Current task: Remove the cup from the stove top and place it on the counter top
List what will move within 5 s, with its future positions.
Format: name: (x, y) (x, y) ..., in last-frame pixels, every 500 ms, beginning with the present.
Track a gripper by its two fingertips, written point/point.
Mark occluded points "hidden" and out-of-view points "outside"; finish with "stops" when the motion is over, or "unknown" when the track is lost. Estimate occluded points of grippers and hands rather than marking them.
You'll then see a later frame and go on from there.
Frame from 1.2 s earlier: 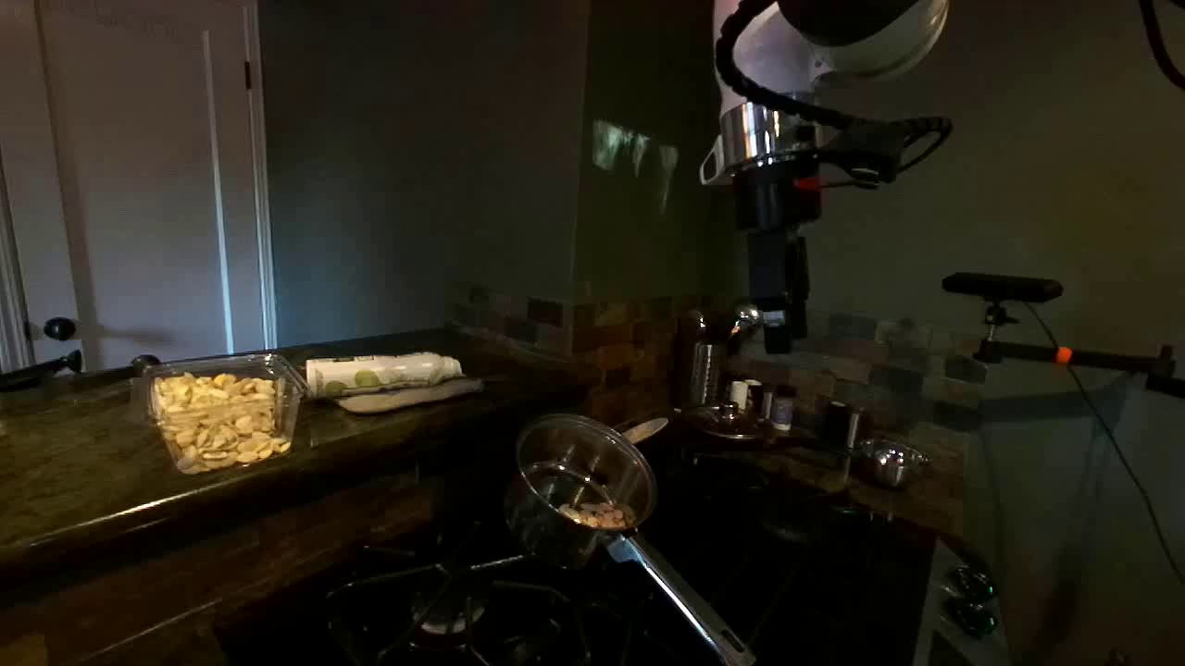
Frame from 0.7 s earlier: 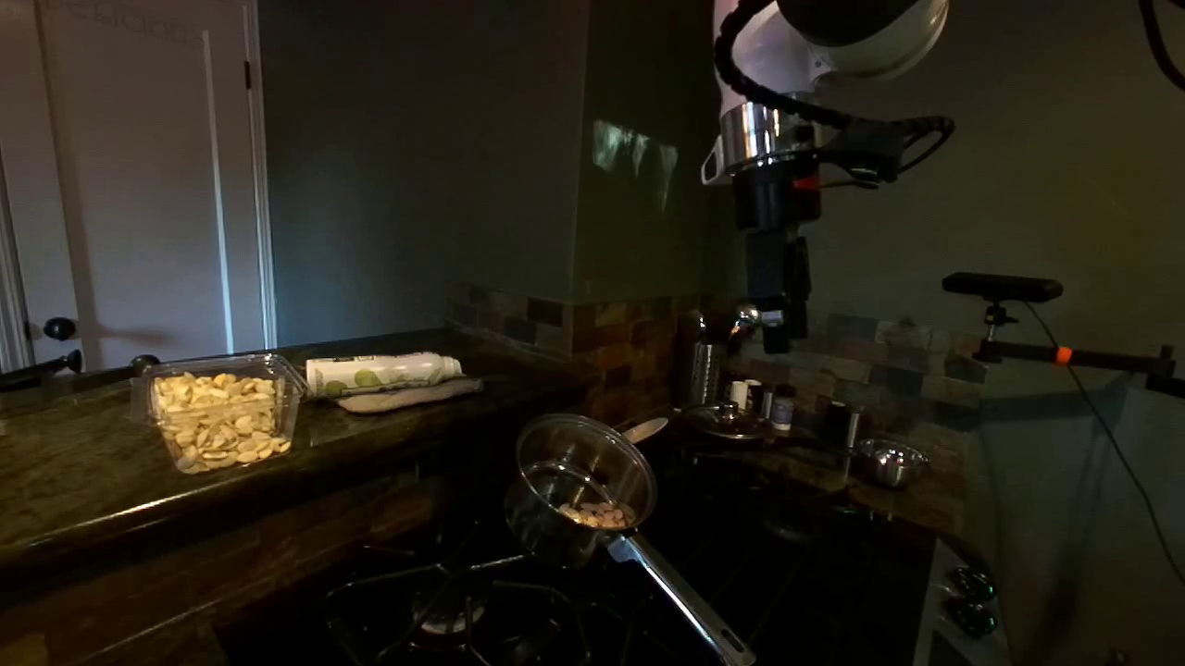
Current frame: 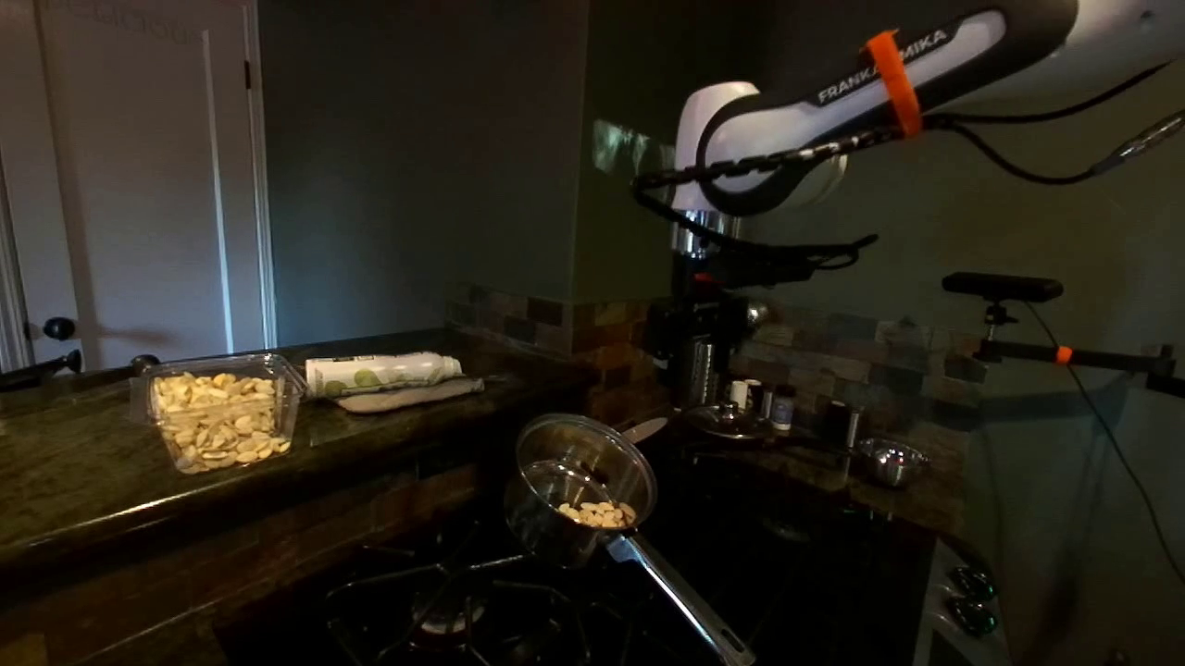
black cup with white interior: (644, 444) (644, 444) (644, 444) (644, 444) (644, 444) (644, 444) (644, 444) (644, 444) (644, 445) (642, 441) (643, 411)
gripper: (719, 374)/(669, 386) (717, 381)/(665, 391) (682, 392)/(626, 394) (710, 402)/(658, 404) (737, 423)/(687, 429) (712, 403)/(664, 403) (674, 432)/(626, 426) (669, 428)/(622, 420) (677, 439)/(642, 435) (668, 444)/(660, 443) (672, 408)/(667, 408)

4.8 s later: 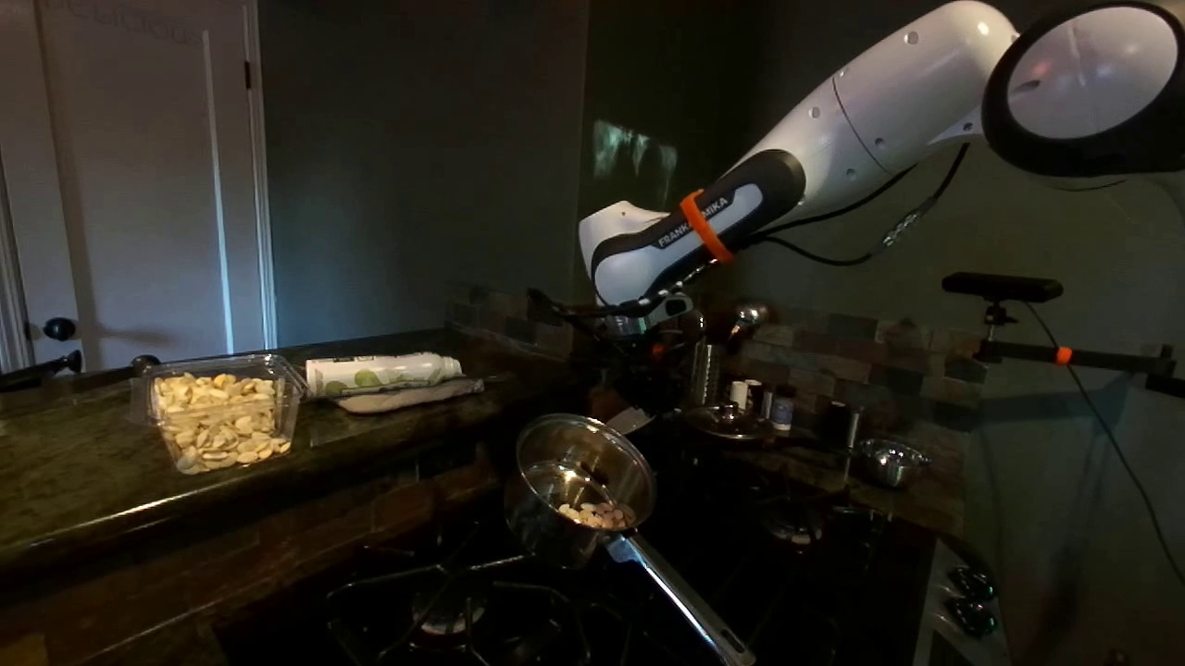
black cup with white interior: (639, 433) (646, 379) (615, 355) (556, 339) (535, 347) (518, 335) (485, 343) (482, 345) stops
gripper: (668, 430)/(663, 430) (683, 374)/(679, 373) (649, 356)/(645, 355) (575, 348)/(571, 346) (566, 363)/(562, 361) (543, 350)/(540, 347) (513, 359)/(510, 356) (516, 357)/(512, 355) (506, 363)/(502, 361) (512, 361)/(490, 348) (542, 330)/(505, 307)

